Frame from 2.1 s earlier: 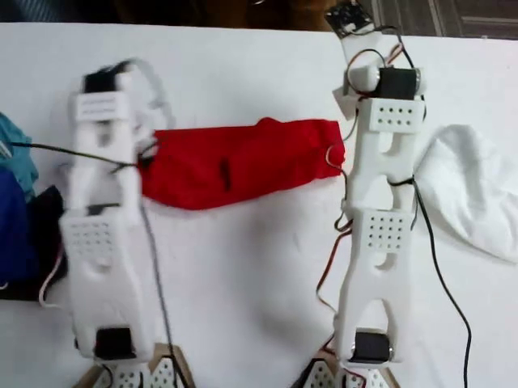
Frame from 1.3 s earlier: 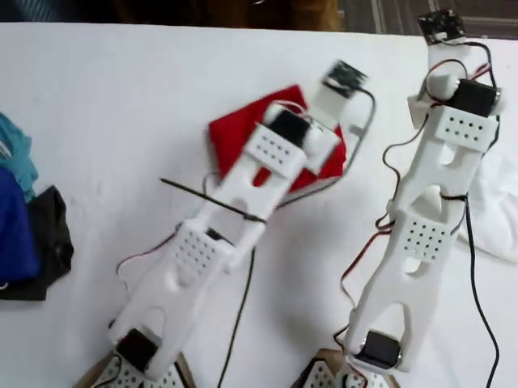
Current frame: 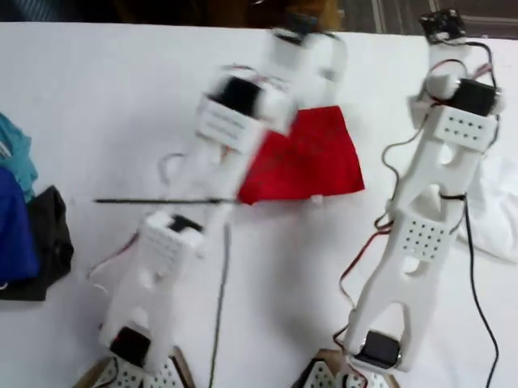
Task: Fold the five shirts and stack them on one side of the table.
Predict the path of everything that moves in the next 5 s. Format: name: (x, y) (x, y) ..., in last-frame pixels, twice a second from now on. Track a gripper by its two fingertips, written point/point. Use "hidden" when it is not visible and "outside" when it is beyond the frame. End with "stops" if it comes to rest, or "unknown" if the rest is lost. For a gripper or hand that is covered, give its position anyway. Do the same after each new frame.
left gripper: (290, 121)/(264, 116) (241, 150)/(221, 147) (231, 155)/(212, 154) (225, 156)/(202, 154) (170, 166)/(145, 165) (154, 173)/(130, 171) (150, 176)/(126, 173) stops
right gripper: (429, 137)/(441, 137) (356, 125)/(368, 121) (341, 131)/(350, 126) (350, 127)/(361, 120) (305, 138)/(319, 130) (254, 184)/(267, 178) (247, 201)/(259, 194) (285, 181)/(297, 174) (320, 164)/(333, 158) (339, 162)/(352, 156) (353, 158)/(366, 153)

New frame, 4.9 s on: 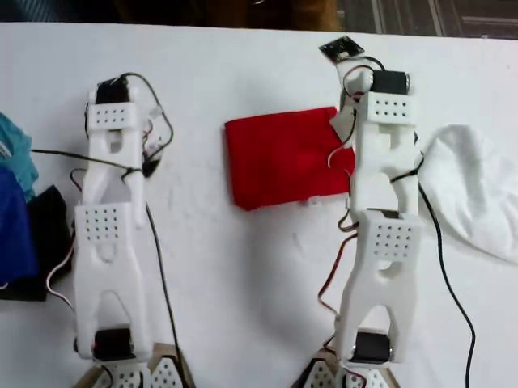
red shirt: (291, 158) (290, 157) (289, 157) (298, 156) (330, 152) (384, 155) (390, 157) (390, 157) (390, 157) (390, 157) (382, 159)
right gripper: (355, 158)/(368, 152) (346, 161)/(357, 157) (341, 164)/(348, 161) (350, 162)/(357, 159) (383, 154)/(389, 153) (450, 163)/(457, 162) (440, 158)/(450, 158) (444, 160)/(454, 159) (451, 151)/(464, 151) (388, 144)/(401, 142) (331, 155)/(342, 150)

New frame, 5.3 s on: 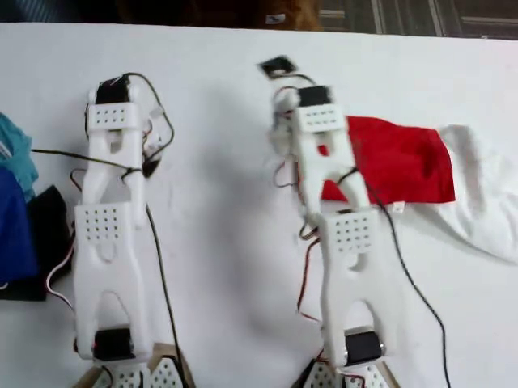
red shirt: (376, 160) (376, 160) (376, 160) (357, 160) (349, 160) (349, 160) (344, 156) (337, 150) (337, 150) (334, 149) (327, 149)
left gripper: (149, 177)/(125, 173) (171, 179)/(148, 174) (194, 181)/(170, 175) (198, 182)/(175, 175) stops
right gripper: (300, 163)/(310, 158) (319, 160)/(330, 155) (338, 157)/(350, 153) (312, 155)/(321, 151) (293, 155)/(303, 150) (355, 141)/(367, 137) (333, 145)/(344, 141) (318, 140)/(328, 136) (314, 141)/(325, 137) (296, 147)/(307, 142) (296, 149)/(307, 143)

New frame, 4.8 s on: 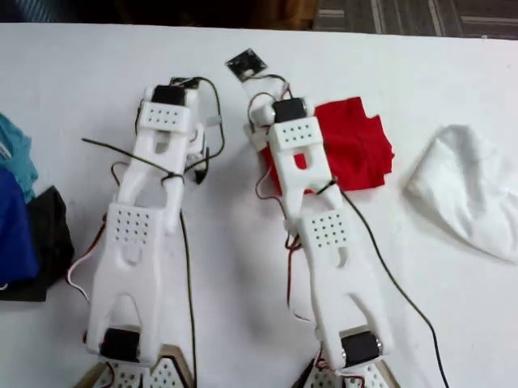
right gripper: (278, 153)/(289, 146) (321, 143)/(334, 137) (295, 164)/(309, 158) (285, 185)/(297, 179) (313, 157)/(327, 150) (333, 164)/(347, 159) (352, 172)/(366, 168) (370, 177)/(383, 174) (376, 175)/(389, 172) (382, 172)/(396, 169) (387, 169)/(399, 166)

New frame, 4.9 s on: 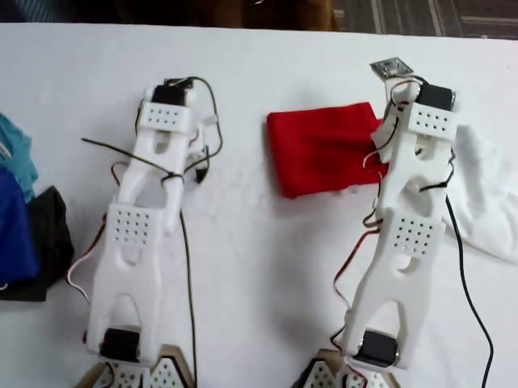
right gripper: (388, 170)/(401, 167) (384, 164)/(394, 162) (380, 160)/(388, 158) (377, 158)/(386, 156) (378, 157)/(387, 155) (385, 160)/(395, 157) (393, 161)/(405, 159) (399, 161)/(413, 159) (372, 170)/(385, 166) (372, 162)/(384, 158) (382, 167)/(396, 163)

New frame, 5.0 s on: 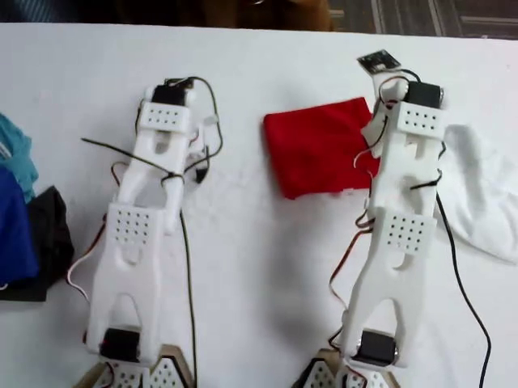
red shirt: (326, 149) (326, 149) (326, 148) (333, 147) (369, 146) (434, 153) (480, 172) (492, 182) stops
white shirt: (473, 192) (473, 192) (473, 192) (473, 193) (477, 195) (490, 206) (503, 223) (506, 231) stops
left gripper: (198, 182)/(175, 176) (198, 182)/(175, 176) (198, 182)/(175, 176) (198, 182)/(175, 176) (198, 182)/(175, 176) (198, 182)/(175, 176) (198, 182)/(175, 176) (198, 182)/(175, 176) (198, 182)/(175, 176) (143, 188)/(115, 186) (88, 195)/(56, 196)
right gripper: (382, 167)/(396, 163) (383, 167)/(395, 165) (384, 168)/(395, 166) (393, 166)/(400, 165) (429, 165)/(436, 165) (482, 170)/(488, 171) outside outside outside outside (506, 197)/(516, 205)

